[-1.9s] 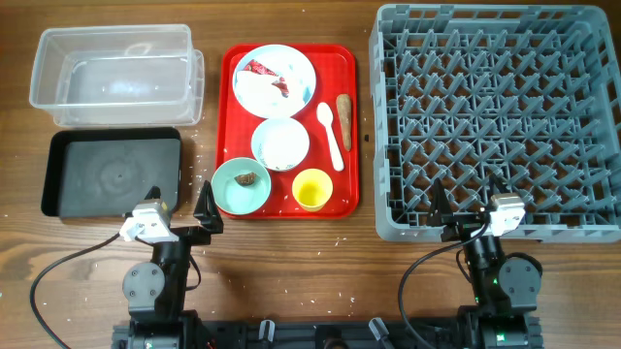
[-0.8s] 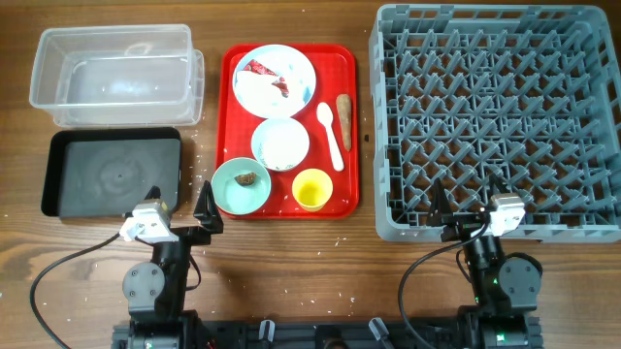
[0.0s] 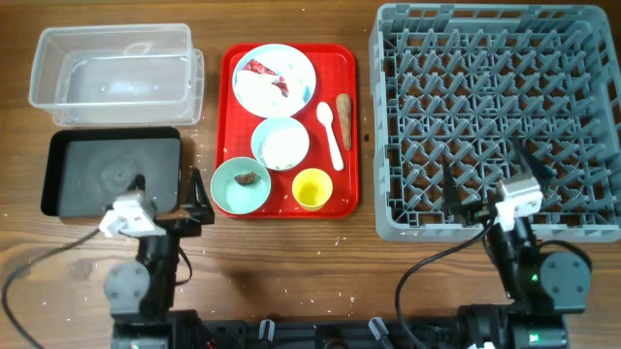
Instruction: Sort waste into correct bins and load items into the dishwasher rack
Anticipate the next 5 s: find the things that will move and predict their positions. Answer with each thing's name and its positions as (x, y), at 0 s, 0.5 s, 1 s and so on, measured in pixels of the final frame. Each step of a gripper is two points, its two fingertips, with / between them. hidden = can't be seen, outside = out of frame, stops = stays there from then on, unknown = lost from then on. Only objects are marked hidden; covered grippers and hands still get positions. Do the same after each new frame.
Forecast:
red wrapper: (267, 77) (267, 77) (272, 79) (275, 80) hidden hidden (157, 74) stops
large white napkin: (260, 89) (260, 89) (264, 90) (267, 91) hidden hidden (139, 96) stops
small white napkin: (284, 90) (284, 90) (284, 90) (284, 90) (284, 90) (284, 90) (284, 90) (272, 88) (210, 75) (148, 63) hidden
robot's left gripper: (142, 174)/(194, 169) (172, 58)/(225, 49) (265, 65)/(308, 52) (263, 92)/(292, 73) (264, 80)/(264, 80) (144, 47)/(145, 47) (150, 86)/(177, 50) (266, 70)/(310, 55) (282, 82)/(289, 80) (154, 24)/(155, 23) (144, 86)/(183, 60)
robot's right gripper: (444, 158)/(510, 138) (441, 120)/(501, 103) (432, 134)/(486, 120) (425, 140)/(475, 136) (417, 140)/(465, 134) (418, 135)/(465, 129) (417, 135)/(464, 129) (414, 135)/(460, 130) stops

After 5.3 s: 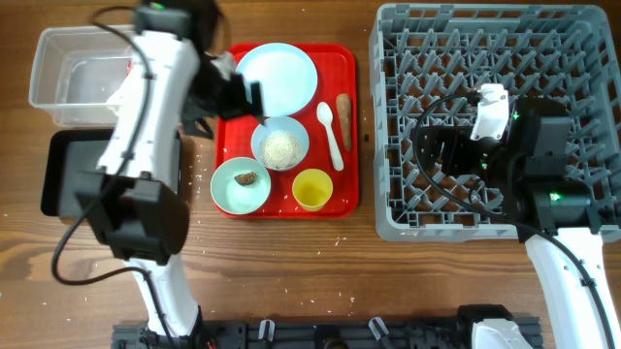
yellow cup: (311, 189) (304, 191) (317, 165) (328, 135) (338, 106) (343, 110) (377, 88) (411, 119) (419, 173) (419, 199) (415, 201)
robot's left gripper: (212, 133)/(260, 120) (265, 189)/(288, 189) (297, 192)/(298, 192) (298, 113)/(298, 113) (323, 118)/(323, 118) (329, 122)/(329, 122) (328, 126)/(330, 119) (259, 113)/(273, 106) (229, 120)/(249, 111) (226, 125)/(251, 114) (256, 160)/(278, 156)
robot's right gripper: (413, 132)/(457, 131) (413, 132)/(457, 131) (413, 132)/(457, 131) (381, 126)/(404, 104) (357, 129)/(354, 94) (342, 128)/(339, 100) (398, 94)/(398, 77) (386, 113)/(408, 120) (420, 179)/(454, 187) (405, 188)/(446, 196) (399, 118)/(451, 120)

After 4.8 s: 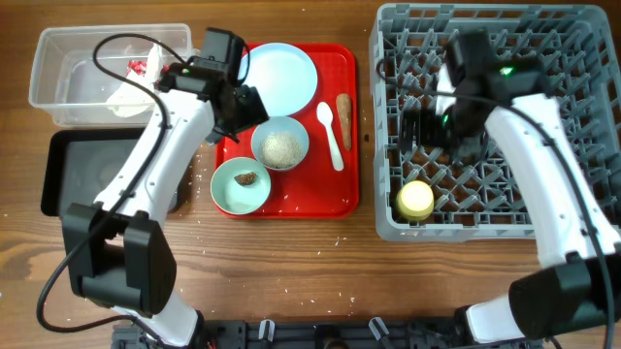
green bowl: (241, 186) (241, 186) (216, 166) (133, 157) (169, 168) (204, 178) (240, 189) stops
brown food scrap: (245, 178) hidden hidden hidden hidden hidden (117, 193) (117, 193) (117, 193) hidden (117, 193)
light blue bowl: (280, 143) (280, 143) (278, 146) (278, 146) (278, 146) (278, 146) (278, 146) (278, 146) (261, 143) (178, 139) (124, 147)
white rice: (280, 149) (280, 149) (278, 152) (278, 152) (278, 152) (278, 152) (278, 152) (278, 152) (260, 150) (178, 150) (130, 180)
robot's left gripper: (225, 130)/(259, 116) (266, 194)/(272, 194) (242, 155)/(242, 155) (131, 144)/(131, 143) (99, 133)/(99, 133) (233, 159)/(233, 159) (261, 183)/(301, 188) (295, 153)/(310, 160) (310, 144)/(310, 144) (197, 124)/(197, 124) (110, 141)/(110, 141)
robot's right gripper: (400, 146)/(450, 153) (399, 114)/(450, 114) (399, 113)/(450, 113) (398, 112)/(449, 110) (399, 113)/(449, 110) (398, 109)/(449, 106) stops

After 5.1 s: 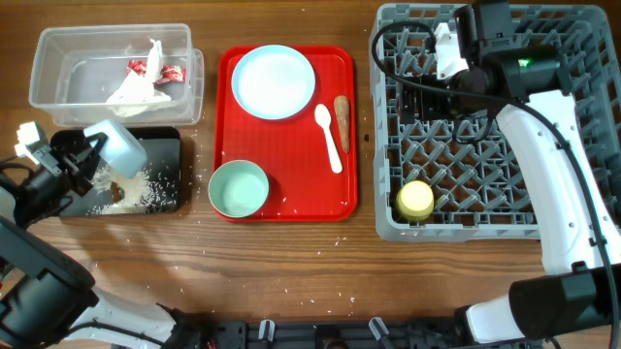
light blue bowl: (116, 148) (115, 148) (148, 143) (235, 128) hidden (262, 139) stops
white rice: (123, 184) (118, 181) (115, 178) stops
robot's left gripper: (105, 136)/(105, 136) (97, 133)/(97, 133) (122, 127)/(122, 127) (239, 113)/(239, 113) (279, 142)/(287, 143) (286, 101)/(321, 106) (323, 101)/(354, 105) (332, 107)/(353, 111) (337, 107)/(351, 109) (347, 111)/(353, 112) (132, 111)/(139, 106)
robot's right gripper: (398, 107)/(448, 103) (397, 107)/(448, 103) (397, 103)/(448, 100) (396, 100)/(447, 96) (396, 99)/(447, 95) (389, 86)/(439, 83) (433, 70)/(481, 89) (449, 80)/(497, 101) (448, 88)/(497, 108) stops

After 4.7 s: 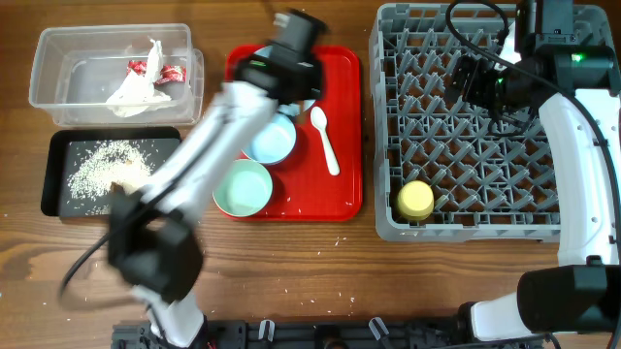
light blue bowl: (267, 138) (267, 138) (267, 138) (267, 138) (267, 138) (271, 140) (320, 88) (381, 38) (435, 2) hidden (439, 29)
robot's left gripper: (302, 79)/(309, 79) (107, 156)/(111, 150) (116, 171)/(136, 146) (200, 137)/(232, 129) (138, 129)/(176, 109) (102, 135)/(145, 104) stops
robot's right gripper: (448, 90)/(498, 108) (448, 89)/(498, 107) (440, 85)/(490, 100) (329, 72)/(372, 68) (282, 124)/(303, 124) (289, 144)/(295, 144) (343, 92)/(344, 92) (421, 27)/(421, 27) outside (469, 9)/(469, 9) (459, 11)/(460, 11)

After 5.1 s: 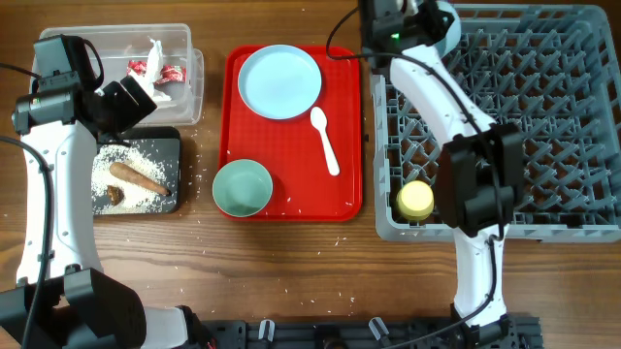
light blue bowl: (439, 29) (438, 21) (436, 15) (432, 20) (430, 16) (438, 9) (448, 22) (443, 35) (426, 40) (405, 62) (401, 67)
robot's right gripper: (450, 17)/(450, 17) (415, 31)/(427, 21) (381, 33)/(422, 27) (447, 25)/(461, 37) (449, 33)/(449, 34) (461, 28)/(461, 29) (466, 6)/(466, 5) (449, 16)/(450, 16) (423, 23)/(423, 23) (378, 33)/(401, 6) (251, 132)/(276, 120)

